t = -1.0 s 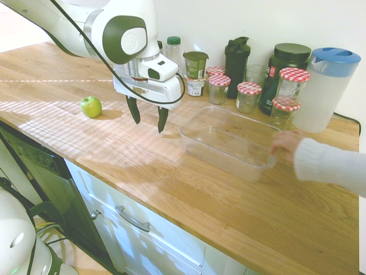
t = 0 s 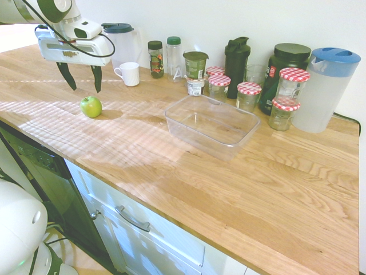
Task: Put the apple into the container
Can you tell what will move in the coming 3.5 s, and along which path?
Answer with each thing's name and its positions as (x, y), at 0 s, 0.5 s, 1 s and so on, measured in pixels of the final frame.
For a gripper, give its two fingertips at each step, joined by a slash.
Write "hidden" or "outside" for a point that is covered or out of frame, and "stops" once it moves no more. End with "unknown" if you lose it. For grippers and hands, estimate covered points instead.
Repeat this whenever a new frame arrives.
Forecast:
green apple: (91, 107) (91, 107) (91, 107) (91, 106) (118, 96) (169, 78) (198, 101) (208, 120)
gripper: (99, 90)/(77, 87) (98, 100)/(76, 101) (102, 106)/(80, 108) (102, 108)/(83, 109) (114, 88)/(97, 86) (180, 80)/(162, 76) (206, 105)/(188, 99) (218, 127)/(199, 119)

